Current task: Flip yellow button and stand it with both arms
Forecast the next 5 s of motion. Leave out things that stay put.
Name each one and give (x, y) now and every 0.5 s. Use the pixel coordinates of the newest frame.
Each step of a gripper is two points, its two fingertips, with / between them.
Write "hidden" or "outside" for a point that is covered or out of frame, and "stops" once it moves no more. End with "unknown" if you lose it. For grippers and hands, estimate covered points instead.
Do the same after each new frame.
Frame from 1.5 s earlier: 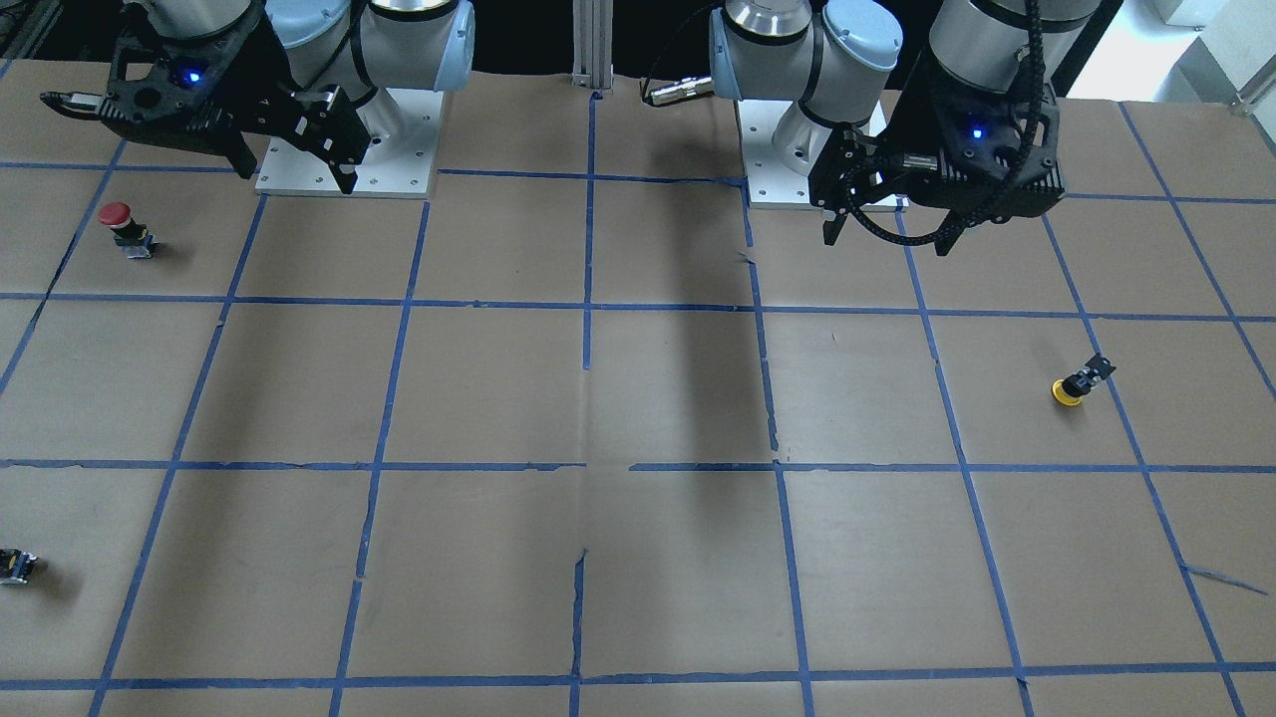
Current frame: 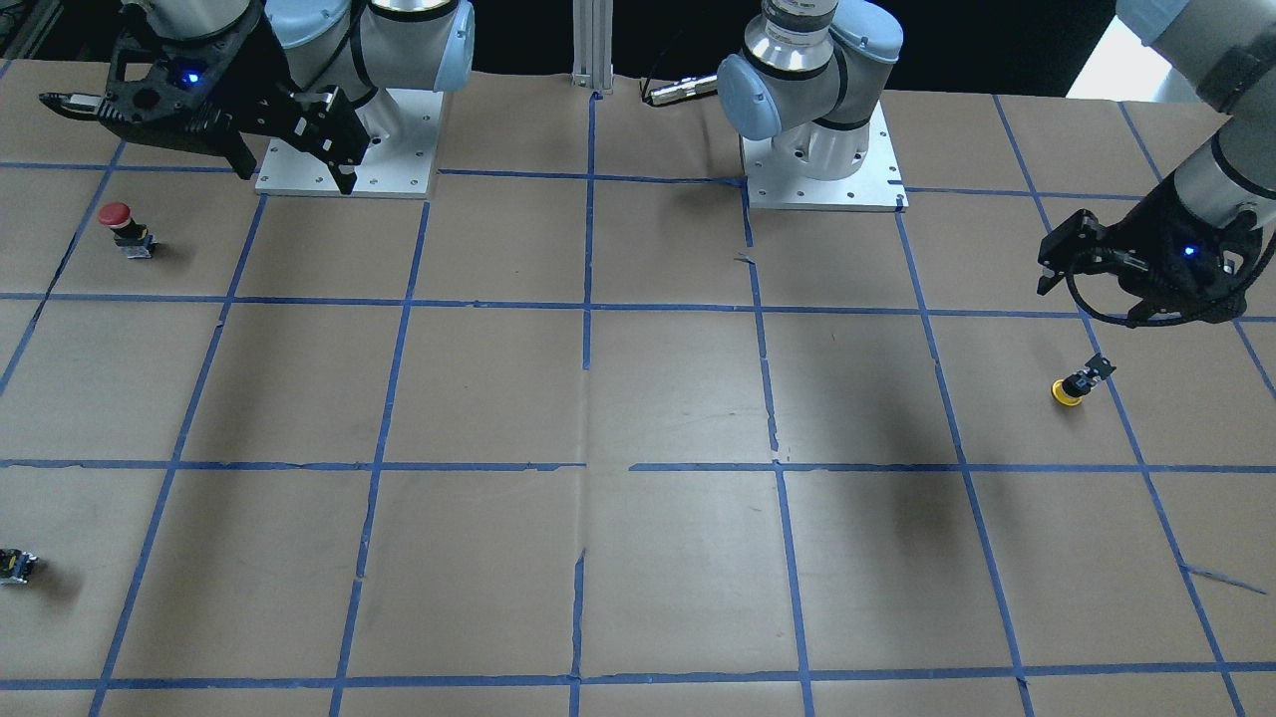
yellow push button: (1081, 380) (1081, 380) (1081, 380) (1081, 380) (1081, 380) (1081, 382) (1082, 388) (983, 348) (872, 295) (751, 217) (652, 146)
robot's left gripper: (1124, 318)/(1042, 289) (1152, 357)/(1086, 309) (1154, 390)/(1106, 333) (1126, 385)/(1084, 329) (1117, 388)/(1076, 338) (1102, 385)/(1079, 358) (1101, 388)/(1084, 370) (1046, 360)/(1029, 339) (887, 315)/(874, 287) (738, 238)/(727, 204) (673, 157)/(659, 117)
robot's right gripper: (346, 186)/(255, 174) (347, 186)/(255, 174) (347, 186)/(255, 174) (347, 186)/(255, 174) (347, 186)/(256, 174) (347, 186)/(256, 174) (348, 186)/(256, 174) (351, 185)/(261, 173) (368, 190)/(283, 178) (381, 190)/(341, 162) (369, 197)/(376, 140)

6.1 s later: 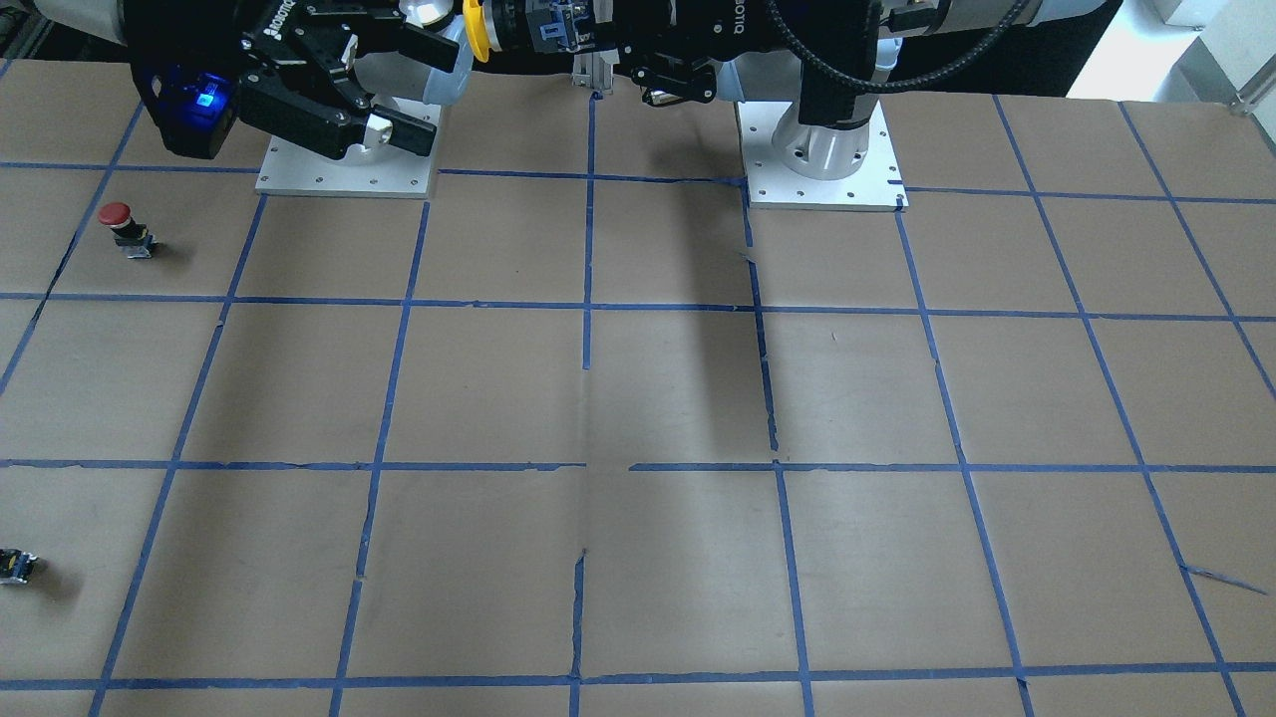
yellow push button: (526, 24) (519, 17) (512, 10) (512, 8) (512, 9) (511, 9) (510, 10) (445, 79) (375, 153) (211, 204) (157, 256)
robot's left gripper: (556, 47)/(545, 1) (540, 32)/outside (539, 27)/outside (540, 24)/outside (540, 26)/outside (540, 23)/outside (569, 58)/outside (601, 130)/(564, 16) (643, 221)/(578, 135) (768, 294)/(676, 257) (893, 236)/(797, 224)
robot's right gripper: (432, 138)/(452, 59) (435, 90)/(461, 11) (437, 65)/outside (449, 49)/outside (466, 44)/outside (476, 34)/outside (473, 36)/(485, 0) (448, 100)/(453, 72) (370, 164)/(354, 147) (220, 209)/(190, 199) (142, 290)/(108, 286)

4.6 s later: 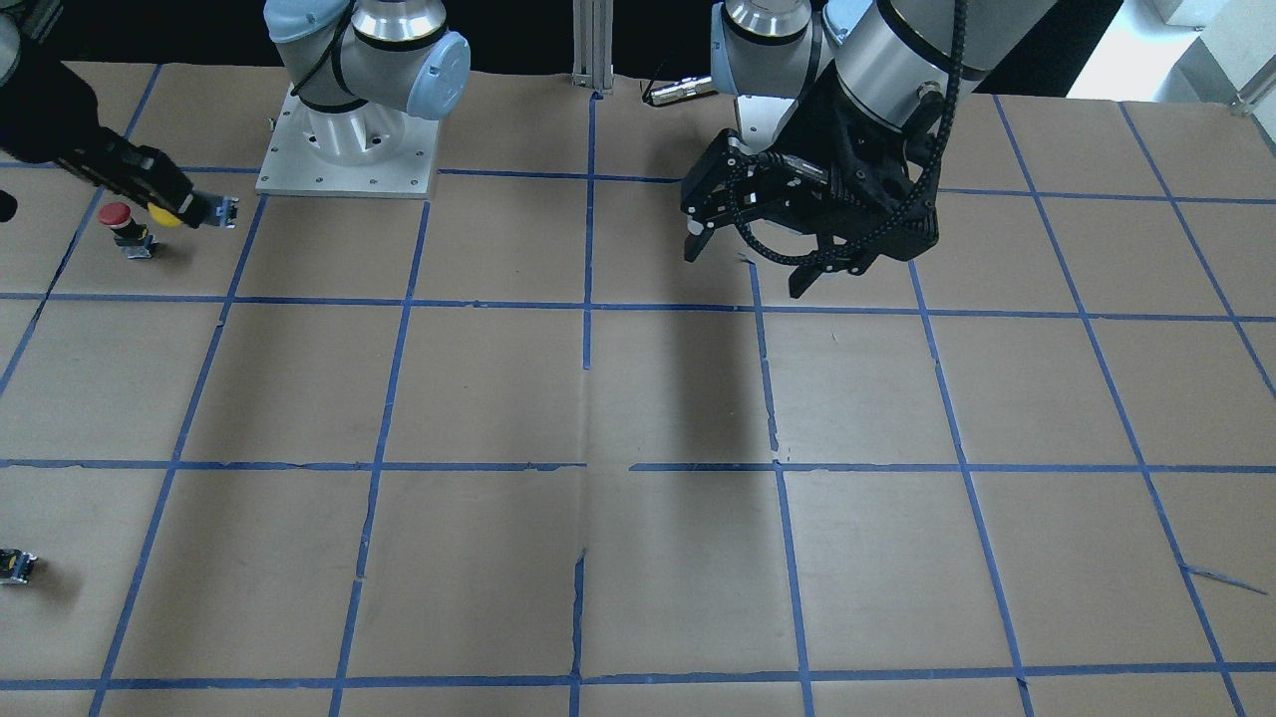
yellow push button: (193, 209) (153, 261) (112, 313) (71, 365) (70, 368) stops
robot's left gripper: (787, 291)/(693, 259) (901, 232)/(805, 219) (919, 234)/(825, 221) (930, 241)/(832, 232) stops
robot's right gripper: (207, 218)/(176, 209) (136, 296)/(102, 292) (94, 335)/(61, 332) (90, 371)/(57, 371) (86, 383)/(55, 385) (77, 375)/(48, 376) (85, 374)/(55, 376) (86, 374)/(56, 376) (86, 374)/(57, 375) (88, 372)/(54, 373) (94, 366)/(41, 368)

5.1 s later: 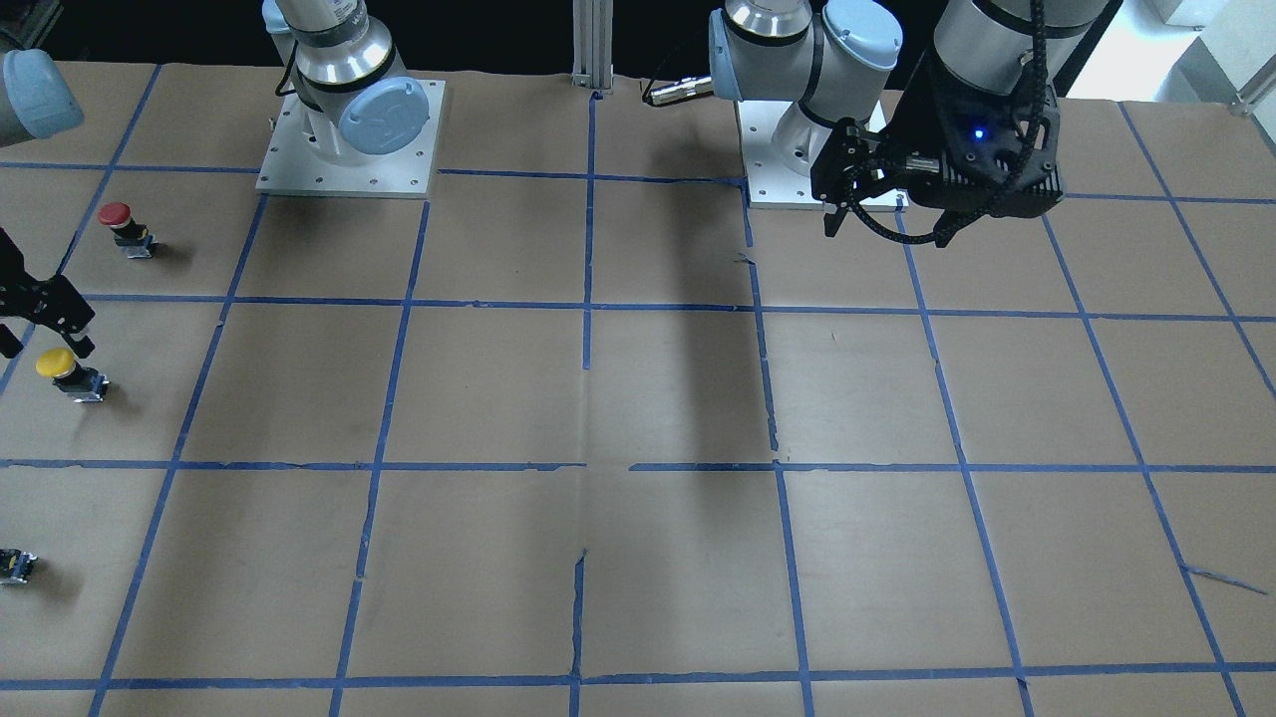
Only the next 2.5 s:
robot's right gripper: (92, 362)/(33, 363) (58, 330)/outside (45, 289)/outside (234, 228)/(141, 209) (361, 160)/(267, 151) (367, 171)/(275, 162)

